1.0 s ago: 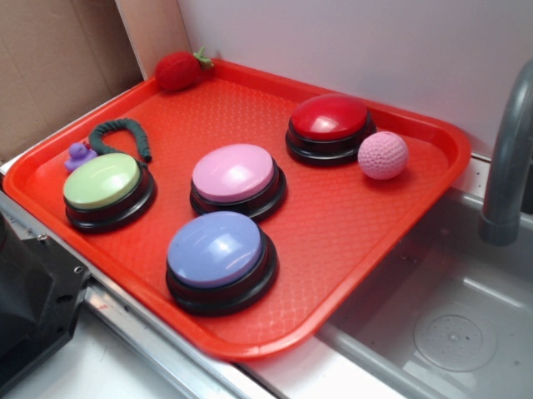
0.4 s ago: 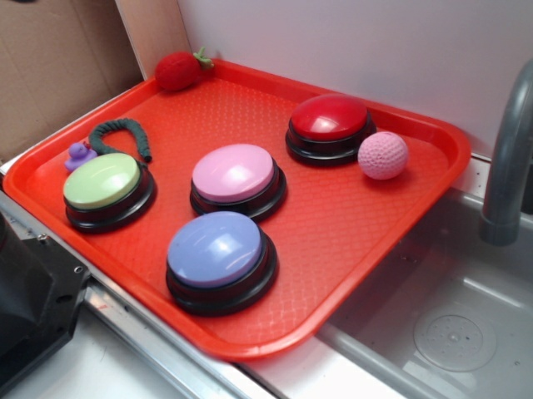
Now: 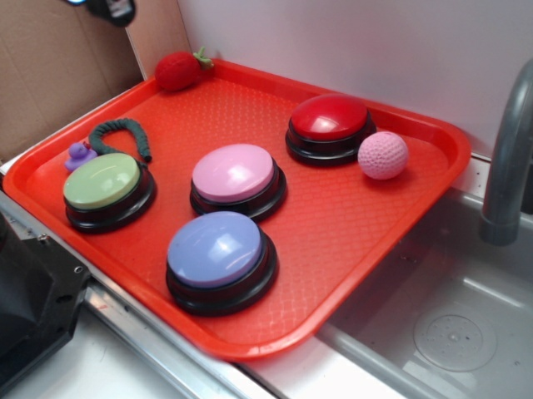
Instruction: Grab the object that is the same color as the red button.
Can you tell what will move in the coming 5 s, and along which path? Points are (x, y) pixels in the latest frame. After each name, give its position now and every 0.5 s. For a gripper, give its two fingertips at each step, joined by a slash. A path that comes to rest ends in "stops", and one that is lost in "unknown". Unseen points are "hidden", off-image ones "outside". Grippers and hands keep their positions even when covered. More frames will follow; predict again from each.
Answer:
red plush strawberry: (180, 70) (180, 70) (180, 70) (180, 70) (180, 71) (180, 72) (180, 75) (153, 88) stops
robot's right gripper: (91, 4)/(128, 21) (114, 2)/(148, 19) (125, 10)/(160, 26) (171, 30)/(200, 48) (174, 40)/(202, 64) (184, 55)/(208, 76) (177, 68)/(195, 83) (153, 74)/(163, 82) (169, 51)/(177, 58) (154, 36)/(168, 53) (145, 60)/(164, 83)

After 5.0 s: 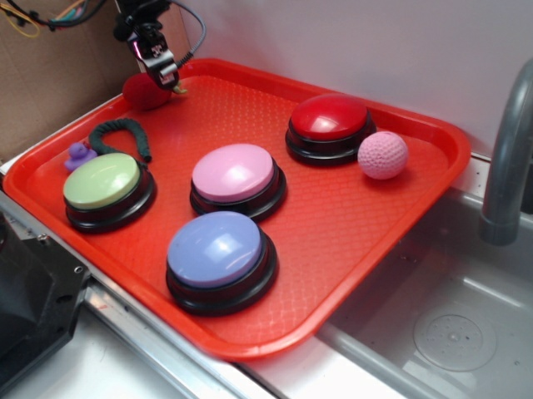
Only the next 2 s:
red plush strawberry: (150, 90) (147, 93) (146, 89) (152, 69) (158, 49)
robot's right gripper: (145, 60)/(164, 83) (138, 80)/(158, 104) (133, 95)/(148, 111) (137, 97)/(148, 108) (161, 54)/(171, 64)

